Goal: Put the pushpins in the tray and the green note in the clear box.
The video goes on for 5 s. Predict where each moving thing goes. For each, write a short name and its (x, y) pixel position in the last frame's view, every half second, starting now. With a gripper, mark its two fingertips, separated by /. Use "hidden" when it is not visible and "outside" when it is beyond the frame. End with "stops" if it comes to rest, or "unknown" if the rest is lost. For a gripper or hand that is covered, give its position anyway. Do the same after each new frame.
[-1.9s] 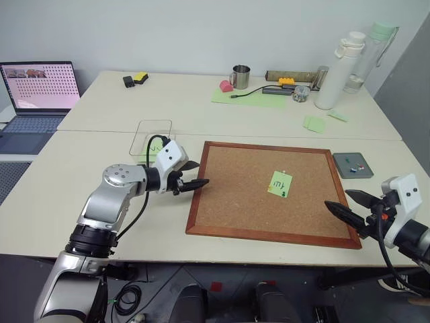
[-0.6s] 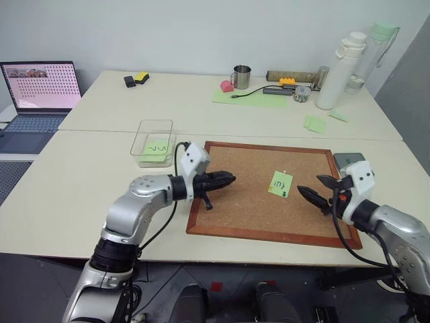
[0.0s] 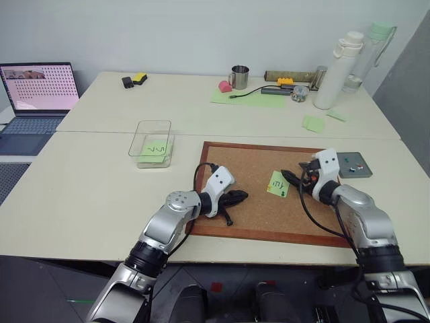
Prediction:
right gripper: (281, 170)/(298, 164) (274, 169)/(290, 163) (275, 169)/(280, 167) (275, 166)/(279, 164) (275, 164)/(278, 162) (276, 154)/(278, 152) (314, 145)/(317, 143) (342, 150)/(345, 148) (320, 167)/(324, 163) (286, 186)/(292, 180) (274, 189)/(281, 182)

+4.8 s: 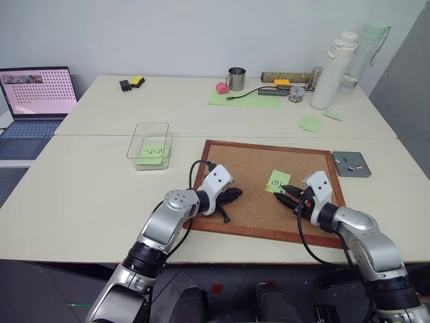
green pushpin: (282, 192) hidden hidden hidden hidden hidden hidden (347, 166) stops
green note: (278, 183) (277, 182) (276, 182) (276, 182) (276, 182) (275, 182) (275, 182) (276, 182) (275, 181) (278, 175) (283, 167)
left gripper: (243, 192)/(241, 190) (243, 192)/(241, 190) (243, 192)/(241, 190) (242, 192)/(241, 191) (241, 192)/(239, 191) (240, 192)/(239, 191) (240, 193)/(238, 191) (240, 193)/(238, 191) (239, 193)/(238, 191) (240, 193)/(238, 191) (247, 184)/(246, 181)
right gripper: (273, 193)/(281, 186) (275, 182)/(280, 177) (277, 172)/(280, 169) (303, 162)/(305, 160) (340, 156)/(344, 154) (345, 154)/(352, 152) (328, 160)/(335, 157) (267, 186)/(273, 180) (262, 184)/(265, 180) (261, 180)/(263, 177) (266, 179)/(267, 176)

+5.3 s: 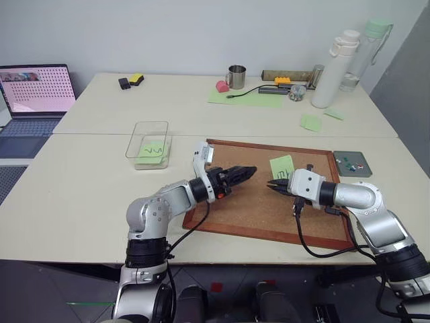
green note: (283, 169) (265, 166) (257, 167) (253, 171) (246, 173) (293, 169) (290, 183) (289, 184) (290, 185) (169, 116) (146, 130)
left gripper: (256, 170)/(256, 167) (264, 173)/(266, 169) (263, 170)/(265, 166) (259, 173)/(259, 171) (251, 172)/(251, 170) (299, 170)/(299, 168) (295, 185)/(295, 183) (294, 186)/(294, 184) (296, 186)/(296, 184) (175, 116)/(174, 114) (147, 124)/(144, 122)
right gripper: (267, 186)/(267, 182) (249, 187)/(254, 183) (241, 191)/(242, 186) (242, 188)/(243, 183) (259, 174)/(260, 170) (343, 155)/(345, 153) (345, 157)/(347, 155) (352, 154)/(355, 152) (349, 152)/(361, 149) (279, 167)/(289, 155) (259, 170)/(269, 157)

